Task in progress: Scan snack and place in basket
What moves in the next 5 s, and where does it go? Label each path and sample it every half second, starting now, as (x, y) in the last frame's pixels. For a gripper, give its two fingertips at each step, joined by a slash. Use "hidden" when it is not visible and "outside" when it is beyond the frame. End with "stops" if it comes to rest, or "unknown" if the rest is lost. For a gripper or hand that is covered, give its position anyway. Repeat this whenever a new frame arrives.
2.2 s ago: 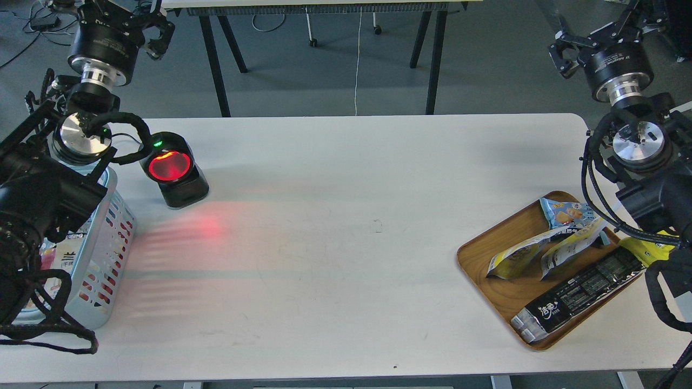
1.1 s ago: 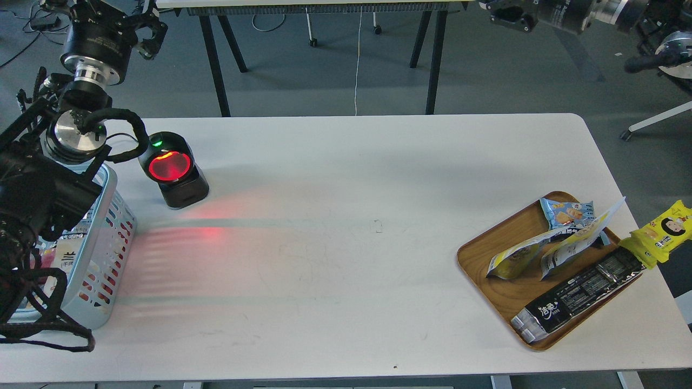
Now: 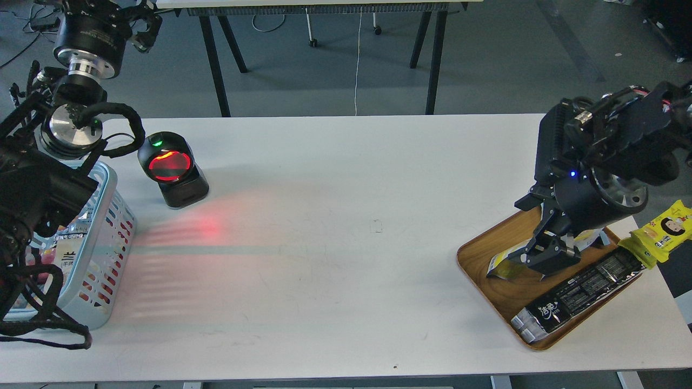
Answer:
yellow and white snack pouch: (522, 255) (522, 255) (522, 254) (519, 247) (463, 229) (405, 215) (351, 225) (324, 239) (327, 251) (328, 257) (327, 257)
robot's right gripper: (508, 254)/(516, 207) (539, 266)/(539, 231) (540, 244)/(541, 228) (536, 230)/(536, 230) (497, 195)/(497, 195) (421, 194)/(421, 194) (357, 203)/(357, 203) (332, 222)/(332, 222) (333, 230)/(334, 219) (328, 213)/(330, 185) (332, 112)/(361, 77)

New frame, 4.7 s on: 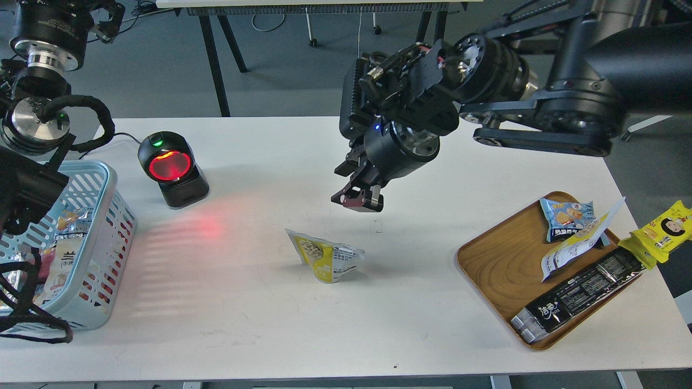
yellow and white snack pouch: (327, 257) (327, 257) (327, 257) (327, 257) (327, 257) (327, 257) (327, 257) (329, 262) (326, 257) (306, 234) (251, 220)
robot's left gripper: outside outside outside (319, 137)/(293, 96) (359, 270)/(357, 217) (340, 267)/(339, 218) (331, 257)/(329, 232) (329, 241)/(329, 241) (326, 229)/(326, 229) (304, 202)/(304, 202) (233, 191)/(233, 191)
robot's right gripper: (337, 199)/(342, 161) (354, 58)/(387, 42) outside outside/(583, 3) outside/(587, 16) outside/(586, 18) outside/(585, 18) outside/(587, 17) outside/(598, 11) (623, 15)/(564, 45) (617, 14)/(558, 45)

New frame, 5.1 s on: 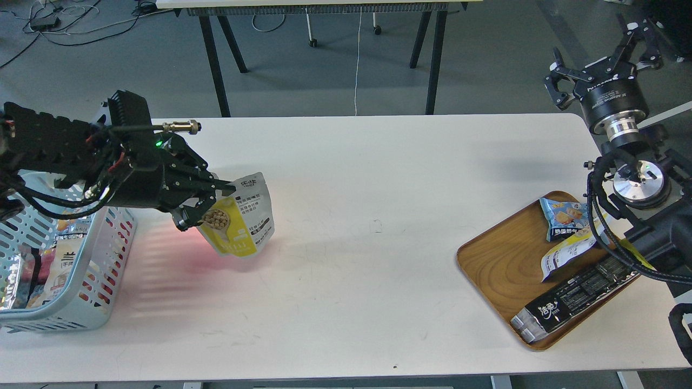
yellow and white snack pouch: (238, 216) (217, 200) (213, 199) (214, 198) (216, 198) (193, 155) (109, 119) (36, 145) (9, 185) (42, 224) (59, 227)
robot's left gripper: (225, 183)/(225, 183) (206, 170)/(206, 170) (201, 169)/(201, 169) (203, 169)/(203, 169) (205, 169)/(205, 169) (173, 119)/(173, 119) (60, 79)/(60, 79) outside outside outside (11, 96)/outside
robot's right gripper: (616, 14)/(557, 45) (618, 10)/(559, 42) (618, 8)/(558, 40) (618, 7)/(558, 39) (620, 3)/(559, 35) (621, 2)/(560, 34) (616, 4)/(556, 36) (617, 4)/(557, 36) (616, 5)/(556, 37) (616, 5)/(557, 37) outside/(564, 21)

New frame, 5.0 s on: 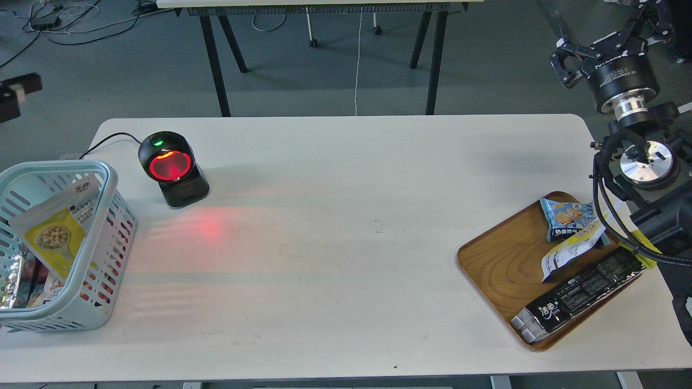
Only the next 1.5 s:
robot's left gripper: (19, 89)/outside outside outside unknown
robot's right gripper: outside/(564, 20) outside outside unknown

